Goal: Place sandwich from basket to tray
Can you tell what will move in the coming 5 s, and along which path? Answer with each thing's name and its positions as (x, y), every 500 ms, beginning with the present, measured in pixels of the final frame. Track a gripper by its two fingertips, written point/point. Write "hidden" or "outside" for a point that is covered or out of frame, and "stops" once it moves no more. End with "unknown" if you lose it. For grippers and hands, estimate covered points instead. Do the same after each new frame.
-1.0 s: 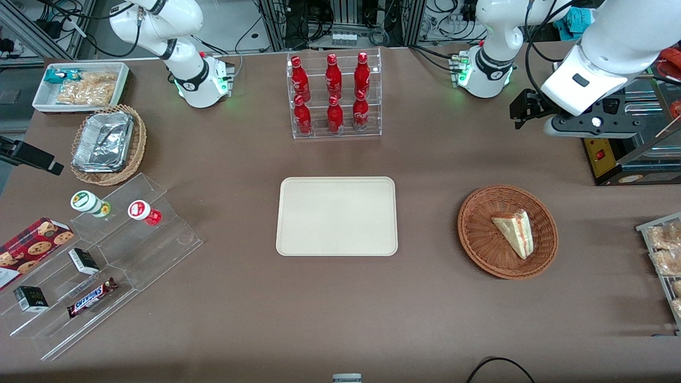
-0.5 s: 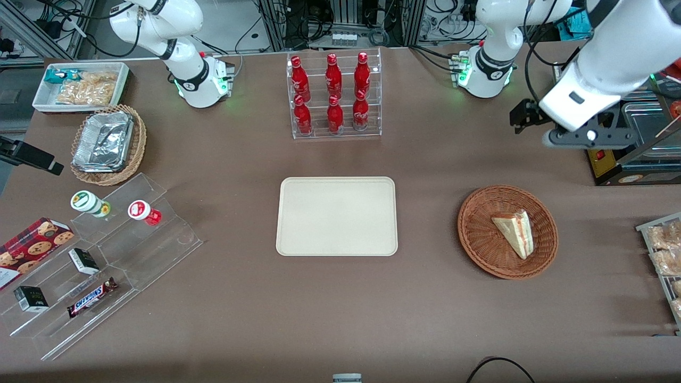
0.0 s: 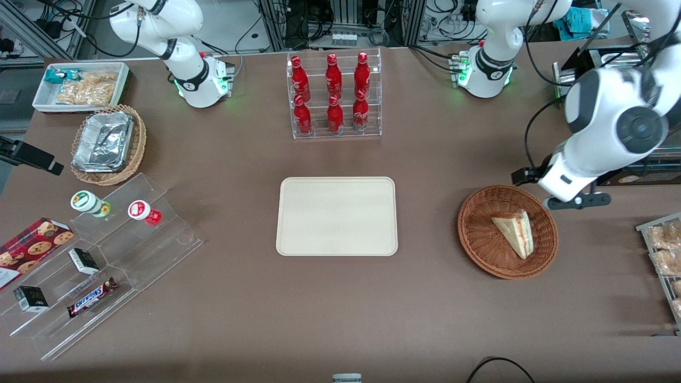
wrapped triangular sandwich: (515, 232) (515, 232) (515, 232) (515, 232) (511, 235) (475, 230) (409, 212) (364, 217) (343, 219) stops
gripper: (518, 183)/(553, 179) (508, 197)/(535, 186) (505, 216)/(525, 201) (502, 227)/(521, 212) (506, 234)/(516, 224) (479, 224)/(484, 222) (388, 188)/(394, 188) (341, 206)/(347, 205) (332, 219)/(357, 215) (409, 215)/(446, 209) (508, 170)/(551, 164)

